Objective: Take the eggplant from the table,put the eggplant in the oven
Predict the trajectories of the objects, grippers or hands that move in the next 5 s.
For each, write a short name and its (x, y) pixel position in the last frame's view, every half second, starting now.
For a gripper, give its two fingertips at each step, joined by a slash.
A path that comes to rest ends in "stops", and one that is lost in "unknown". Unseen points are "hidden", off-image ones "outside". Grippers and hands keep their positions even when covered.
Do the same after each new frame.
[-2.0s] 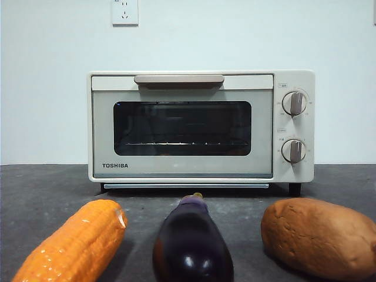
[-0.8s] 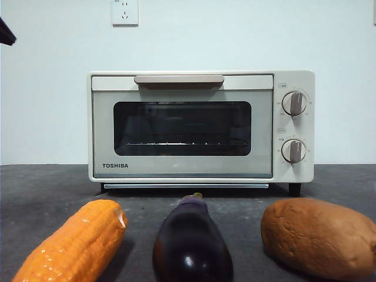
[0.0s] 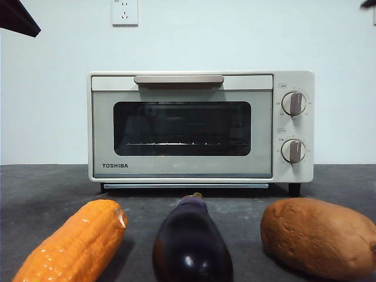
purple eggplant: (193, 243) (193, 243) (194, 240) (227, 166) (282, 54) hidden hidden hidden hidden (217, 80) (199, 116)
oven door with glass window: (182, 126) (182, 126) (182, 126) (182, 126) (182, 126) (182, 127) (180, 130) (178, 168) (177, 190) stops
left gripper: (36, 36)/(41, 31) (38, 35)/(42, 29) (38, 35)/(42, 29) (41, 33)/(46, 27) (98, 36)/(102, 31) (159, 56)/(164, 52) (176, 84)/(181, 81) (180, 65)/(186, 62) (113, 71)/(119, 68) (13, 106)/(19, 100) (15, 100)/(22, 95)
right gripper: (335, 0)/(361, 7) (246, 44)/(302, 88) (153, 202)/(227, 209) (169, 164)/(228, 162) (196, 73)/(242, 62) outside outside outside outside (188, 90)/(194, 74) (182, 125)/(187, 112)

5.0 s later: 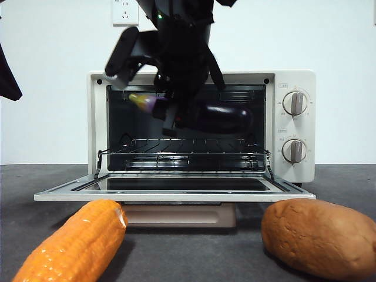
purple eggplant: (199, 115) (200, 132) (199, 134) (197, 134) (197, 134) (197, 134) (197, 134) (196, 129) (194, 125) (194, 128) (194, 129)
oven door with glass window: (177, 190) (177, 190) (177, 190) (177, 190) (177, 190) (177, 190) (177, 190) (177, 168) (181, 133) (182, 127) (182, 126)
left gripper: (15, 100)/(22, 95) (16, 100)/(22, 95) (16, 100)/(22, 95) (29, 128)/(35, 123) (33, 197)/(39, 192) (41, 212)/(48, 207) (52, 219)/(58, 214) (62, 188)/(66, 183) (85, 136)/(88, 132) (97, 75)/(100, 71) (72, 41)/(77, 35)
right gripper: (182, 124)/(187, 112) (180, 140)/(185, 128) (180, 143)/(186, 128) (172, 121)/(179, 108) (222, 11)/(223, 0) outside outside outside outside outside (337, 118)/(331, 113)

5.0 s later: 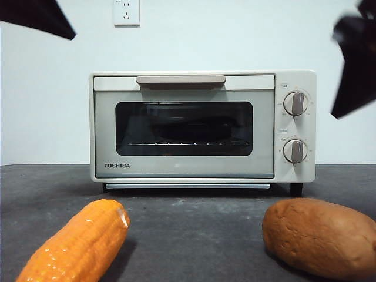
left gripper: (71, 39)/(76, 34) (44, 116)/(49, 109) (46, 113)/(51, 106) outside outside outside outside outside outside outside outside
right gripper: (337, 118)/(331, 113) (363, 116)/(359, 110) (364, 116)/(360, 109) (364, 116)/(360, 109) (364, 116)/(360, 109) (364, 116)/(361, 109) (366, 116)/(362, 110) outside outside outside outside

